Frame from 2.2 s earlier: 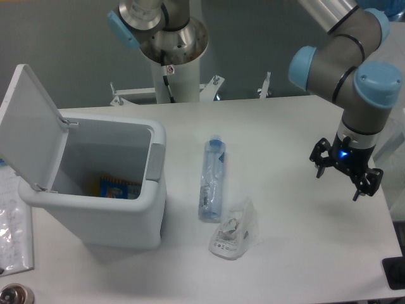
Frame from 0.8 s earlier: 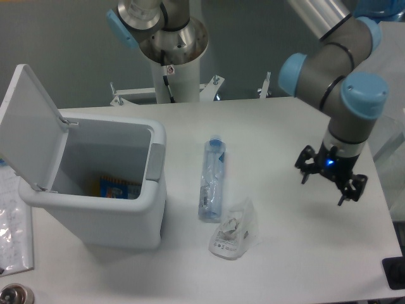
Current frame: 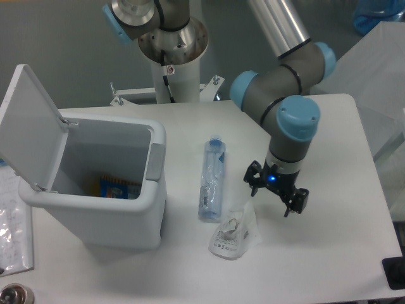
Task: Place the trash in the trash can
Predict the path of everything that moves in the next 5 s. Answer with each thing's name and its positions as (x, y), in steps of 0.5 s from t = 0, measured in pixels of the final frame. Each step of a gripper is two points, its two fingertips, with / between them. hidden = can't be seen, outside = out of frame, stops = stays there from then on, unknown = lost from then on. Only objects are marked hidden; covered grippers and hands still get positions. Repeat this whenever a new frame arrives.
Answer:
clear plastic bag with label: (235, 231) (235, 231) (233, 233) (230, 243) (236, 245) (246, 246) (235, 239) (214, 225) (185, 202) (146, 185) (101, 179)
gripper: (288, 213)/(256, 195) (265, 222)/(237, 202) (267, 220)/(242, 203) (250, 214)/(250, 214) (255, 214)/(255, 214) (270, 215)/(270, 215) (261, 212)/(261, 212) (242, 200)/(242, 200) (220, 187)/(220, 187) (195, 167)/(195, 167) (162, 168)/(149, 161)

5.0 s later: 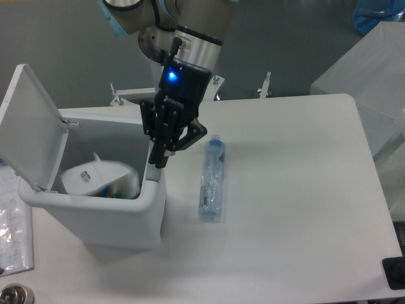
clear plastic bag with label: (101, 179) (113, 185) stops
clear blue plastic bottle: (212, 179) (212, 179) (212, 179) (212, 179) (212, 179) (214, 179) (217, 178) (218, 178) (217, 181) (225, 193) (220, 201)
gripper: (162, 168)/(149, 161) (175, 174)/(143, 153) (258, 201)/(221, 183) (273, 216)/(240, 201) (248, 215)/(218, 199) (235, 209)/(206, 193) (231, 211)/(202, 194) (223, 215)/(204, 205) (218, 216)/(200, 207) (230, 233)/(210, 223) (233, 260)/(209, 250)

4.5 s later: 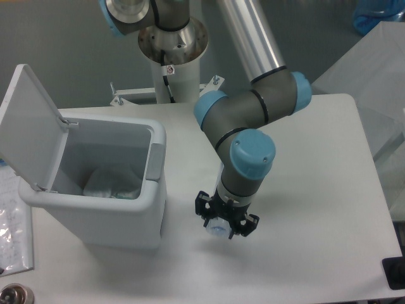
clear blue plastic bottle: (225, 193) (220, 201) (215, 209) (202, 206) (173, 188) (139, 174) (113, 171) (117, 173) (134, 174) (136, 175) (137, 175)
gripper: (230, 233)/(210, 223) (233, 260)/(209, 250) (228, 251)/(200, 236) (223, 242)/(191, 225) (186, 216)/(154, 194) (142, 201)/(110, 175) (117, 202)/(87, 176) (107, 205)/(74, 173) (116, 196)/(77, 157) (219, 209)/(174, 177) (306, 219)/(259, 201)

